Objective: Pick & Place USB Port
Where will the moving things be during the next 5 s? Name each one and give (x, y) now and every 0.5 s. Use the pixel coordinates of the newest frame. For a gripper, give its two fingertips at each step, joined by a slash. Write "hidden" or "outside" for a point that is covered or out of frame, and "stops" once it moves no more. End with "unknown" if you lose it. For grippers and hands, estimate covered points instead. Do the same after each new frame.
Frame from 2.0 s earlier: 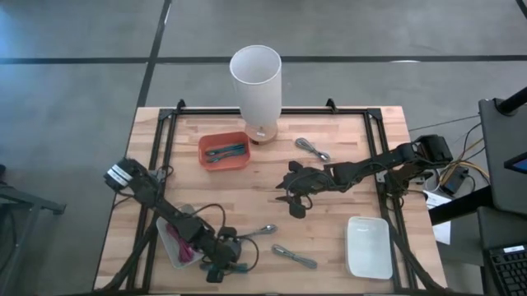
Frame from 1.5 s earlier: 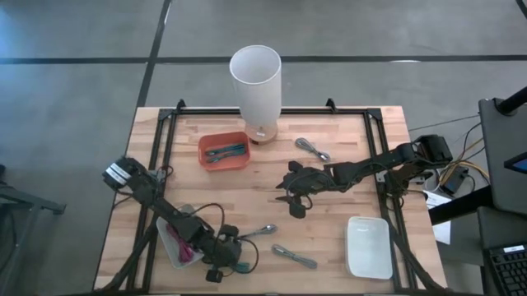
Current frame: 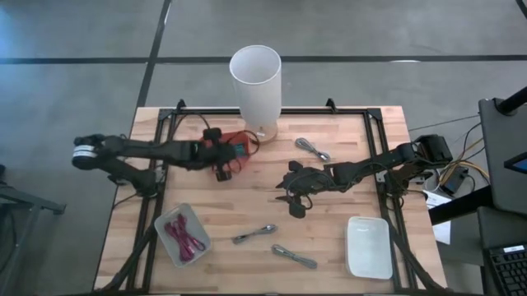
teal USB cable: (221, 154) (223, 157) (225, 160) (226, 163) stops
gray USB cable: (254, 234) (254, 234) (254, 234) (254, 234) (254, 234) (253, 234) (253, 233) (269, 220) (315, 219) (352, 237) (371, 248)
robot's left gripper: (231, 152)/(231, 152) (232, 151)/(233, 151) (231, 145)/(232, 149) (237, 142)/(238, 147) (241, 150)/(242, 155) (241, 152)/(242, 157) (239, 154)/(240, 160) (238, 155)/(240, 160) stops
robot's right gripper: (276, 198)/(276, 188) (276, 198)/(276, 188) (276, 198)/(276, 188) (279, 191)/(280, 182) (284, 204)/(284, 194) (270, 232)/(268, 223) (265, 234)/(263, 229) (276, 224)/(275, 222) (328, 221)/(329, 219) (362, 242)/(364, 241) (384, 256)/(386, 254)

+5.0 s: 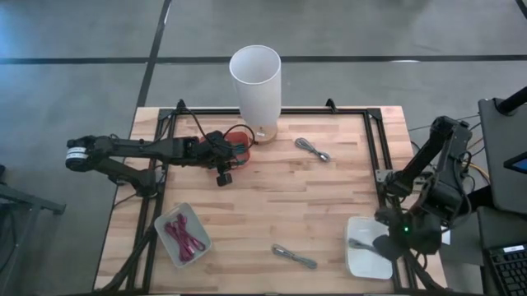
gray USB cable: (312, 150) (312, 150) (312, 150) (312, 150) (312, 150) (312, 150) (312, 150) (312, 151) (311, 157) (311, 162) (312, 175)
robot's right gripper: (384, 256)/(386, 254) (393, 253)/(395, 252) (392, 256)/(394, 255) (390, 256)/(395, 252) (374, 227)/(378, 221) (345, 195)/(348, 188) (328, 171)/(333, 165) (318, 159)/(323, 154) (320, 161)/(324, 157) (318, 162)/(318, 161) (323, 186)/(324, 185)

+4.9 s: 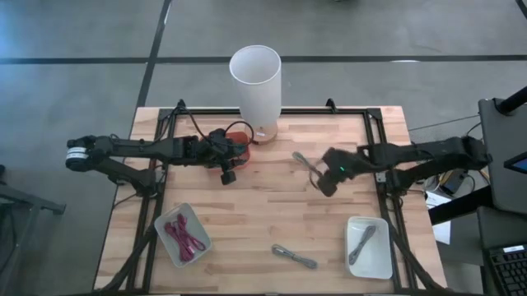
gray USB cable: (310, 167) (322, 202) (343, 230) (365, 246) (375, 246) (372, 248) (367, 251) stops
robot's left gripper: (240, 155)/(242, 159) (240, 155)/(242, 159) (240, 155)/(242, 160) (240, 155)/(242, 159) (240, 155)/(242, 159) (240, 155)/(242, 159) (253, 167)/(253, 173) (269, 199)/(267, 204) (274, 216)/(271, 221) stops
robot's right gripper: (321, 178)/(321, 177) (332, 214)/(332, 214) (364, 247)/(364, 247) (388, 258)/(388, 258) (398, 256)/(399, 255) (395, 254)/(398, 251) (373, 252)/(379, 248) (350, 235)/(353, 231) (323, 231)/(323, 221) (306, 249)/(306, 239) (296, 270)/(297, 259)

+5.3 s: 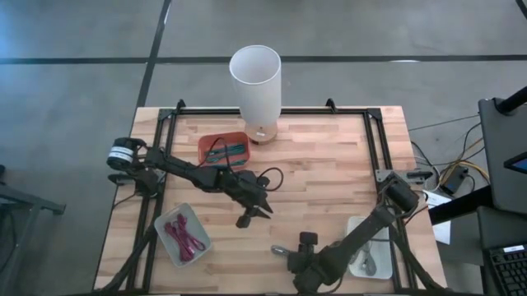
gray USB cable: (294, 257) (296, 256) (309, 249) (344, 250) (370, 251) (366, 252) stops
robot's left gripper: (272, 213)/(270, 218) (272, 213)/(270, 218) (272, 213)/(270, 218) (272, 213)/(270, 218) (273, 212)/(271, 217) (273, 212)/(271, 217) (269, 205)/(267, 210) (243, 174)/(243, 180) (231, 162)/(232, 167) (230, 158)/(231, 163) (228, 159)/(229, 164)
robot's right gripper: (297, 264)/(297, 253) (300, 260)/(300, 259) (312, 247)/(312, 247) (349, 249)/(350, 248) (375, 255)/(375, 255) (369, 251)/(372, 250) (358, 248)/(364, 242) (345, 200)/(348, 192) (333, 189)/(333, 184) stops

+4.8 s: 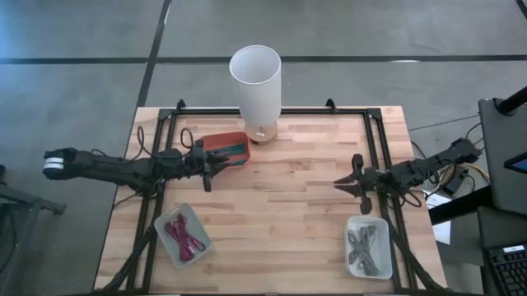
robot's left gripper: (229, 159)/(230, 163) (226, 161)/(227, 166) (223, 162)/(224, 166) (222, 162)/(222, 167) (214, 162)/(215, 167) (209, 162)/(209, 167) stops

